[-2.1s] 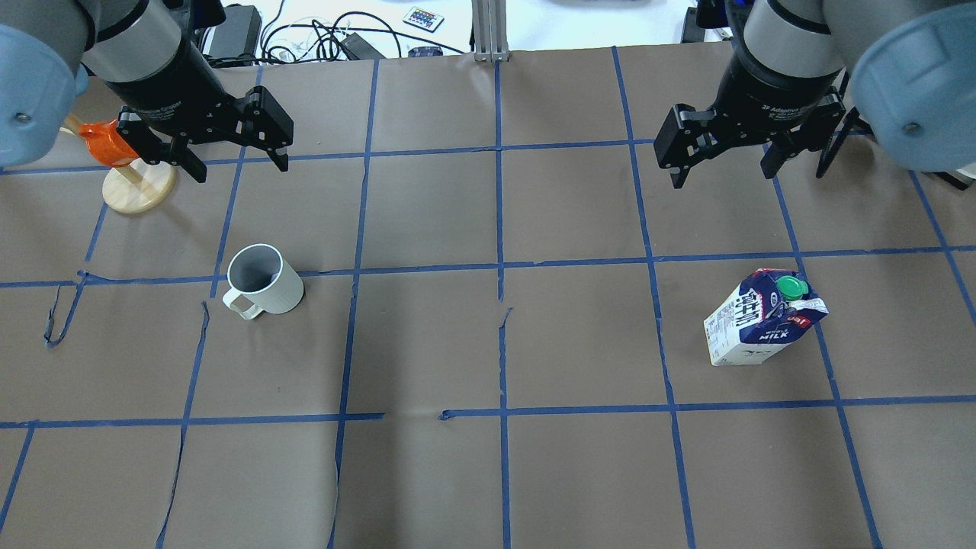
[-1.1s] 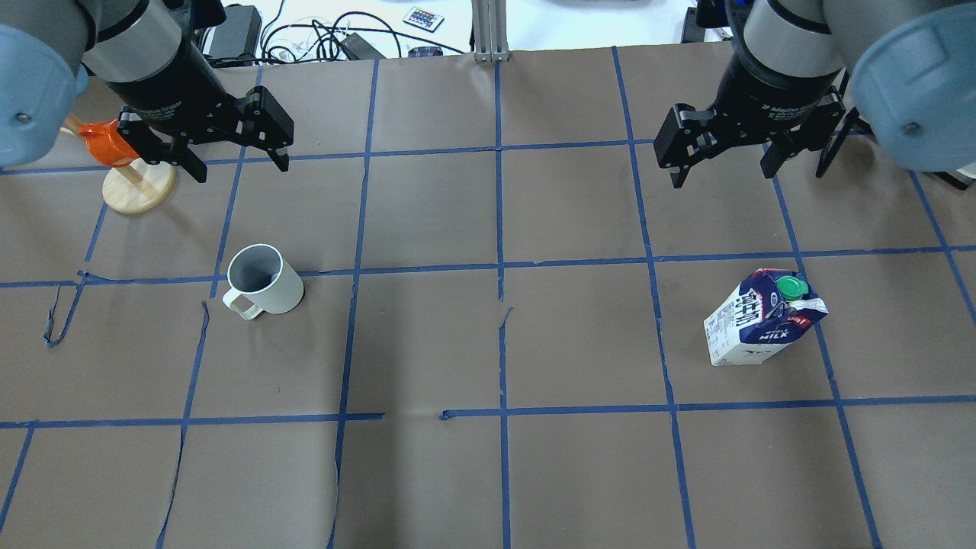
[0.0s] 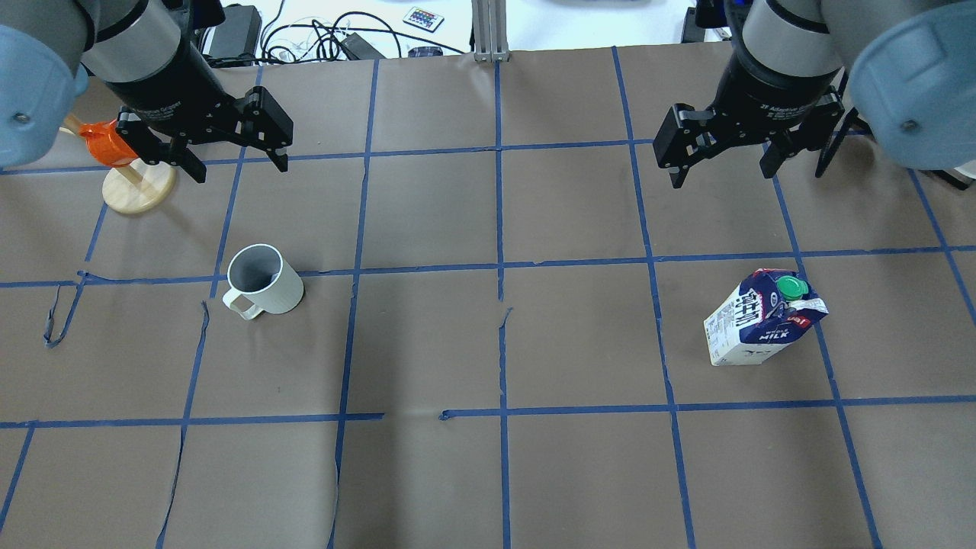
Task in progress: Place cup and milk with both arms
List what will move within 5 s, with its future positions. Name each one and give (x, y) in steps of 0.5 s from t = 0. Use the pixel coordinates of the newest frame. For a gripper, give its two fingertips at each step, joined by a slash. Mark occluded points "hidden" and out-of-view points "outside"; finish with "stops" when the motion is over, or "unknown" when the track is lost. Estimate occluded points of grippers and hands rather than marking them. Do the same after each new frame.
white mug: (265, 281) (265, 281) (265, 281) (265, 281) (265, 281) (265, 283) (261, 283) (257, 270) (295, 264) (353, 263) (432, 288)
blue and white milk carton: (761, 319) (761, 319) (761, 319) (761, 319) (761, 319) (761, 319) (761, 319) (764, 318) (763, 299) (760, 271) (736, 251)
robot's left gripper: (208, 177)/(283, 166) (208, 178)/(283, 167) (215, 183)/(288, 174) (242, 210)/(306, 204) (253, 251)/(310, 247) (260, 276)/(302, 274) (277, 274)/(282, 274) (276, 262)/(279, 262) (294, 240)/(296, 240) (370, 236)/(373, 236) (459, 262)/(462, 261)
robot's right gripper: (678, 179)/(761, 170) (696, 176)/(779, 170) (775, 187)/(859, 187) (795, 254)/(872, 258) (782, 297)/(855, 305) (763, 314)/(832, 323) (759, 312)/(823, 321) (772, 316)/(801, 320) (787, 285)/(812, 288) (778, 264)/(804, 266) (743, 234)/(769, 235)

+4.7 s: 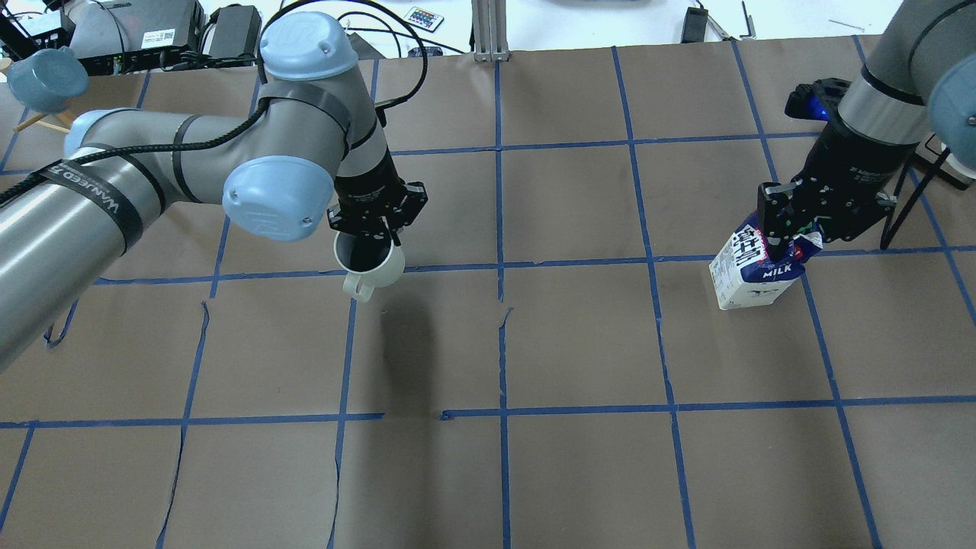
white mug: (371, 262) (460, 299) (491, 318) stops
blue and white milk carton: (759, 262) (726, 246) (718, 245) (714, 247) (691, 249) (642, 258) (594, 268) (562, 279) (550, 293) stops
robot's left gripper: (393, 242)/(396, 241) (484, 274)/(487, 273) (517, 300)/(519, 299) (522, 304)/(525, 303) (501, 283)/(533, 266) (413, 241)/(470, 217) (326, 220)/(394, 203) (256, 191)/(329, 177) (241, 193)/(317, 179) stops
robot's right gripper: (771, 253)/(796, 255) (732, 231)/(758, 232) (723, 231)/(748, 232) (720, 233)/(745, 234) (696, 235)/(722, 236) (646, 246)/(670, 248) (586, 257)/(609, 260) (552, 269)/(575, 273) (538, 284)/(561, 288) (535, 284)/(579, 290) (557, 229)/(624, 238)

